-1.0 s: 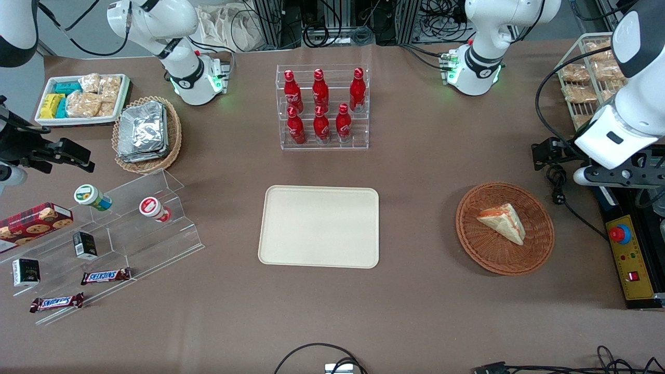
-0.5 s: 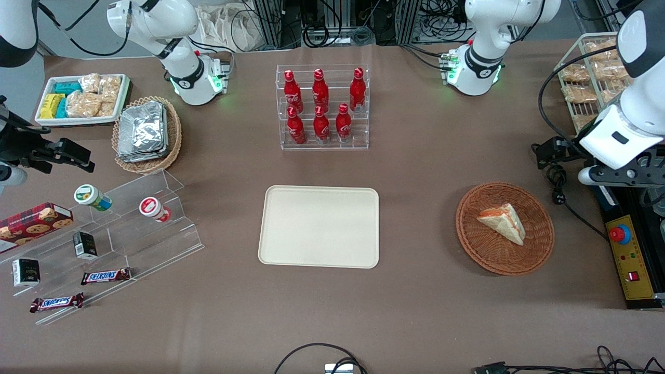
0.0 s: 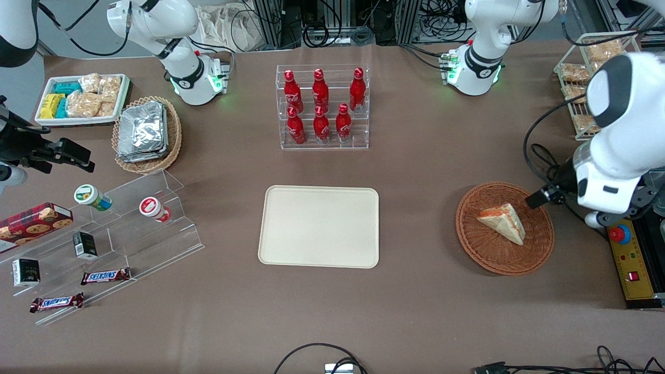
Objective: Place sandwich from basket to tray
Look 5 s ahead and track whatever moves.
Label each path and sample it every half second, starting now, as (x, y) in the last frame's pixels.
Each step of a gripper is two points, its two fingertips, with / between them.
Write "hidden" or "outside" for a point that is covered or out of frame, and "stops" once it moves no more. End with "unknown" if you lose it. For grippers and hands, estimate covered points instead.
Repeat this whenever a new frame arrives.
triangular sandwich: (503, 222) (503, 222) (503, 222) (503, 222) (504, 222) (516, 214) (522, 199) (462, 194) (402, 195) (381, 210) (361, 224)
gripper: (530, 204)/(561, 186) (517, 217)/(540, 193) (507, 220)/(524, 198) (500, 222)/(515, 201) (500, 220)/(507, 209) (513, 206)/(520, 201) (526, 183)/(533, 182) (461, 171)/(468, 171) (402, 171)/(408, 171) (370, 197)/(376, 197) (362, 210)/(366, 210)

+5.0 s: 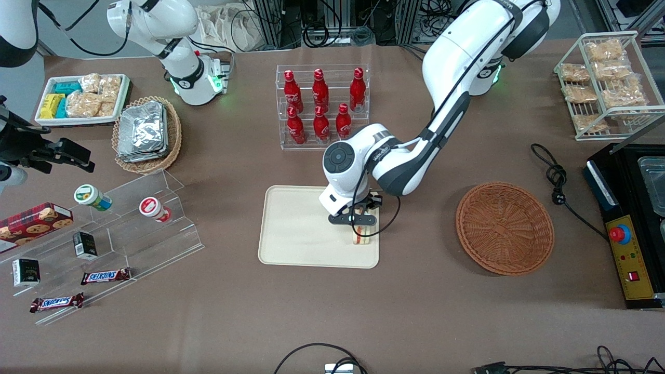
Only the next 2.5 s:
gripper: (362, 210)/(366, 210) (360, 213)/(365, 214) (354, 217)/(374, 217) (371, 220)/(404, 215) (446, 209)/(483, 205) (505, 189)/(546, 187)

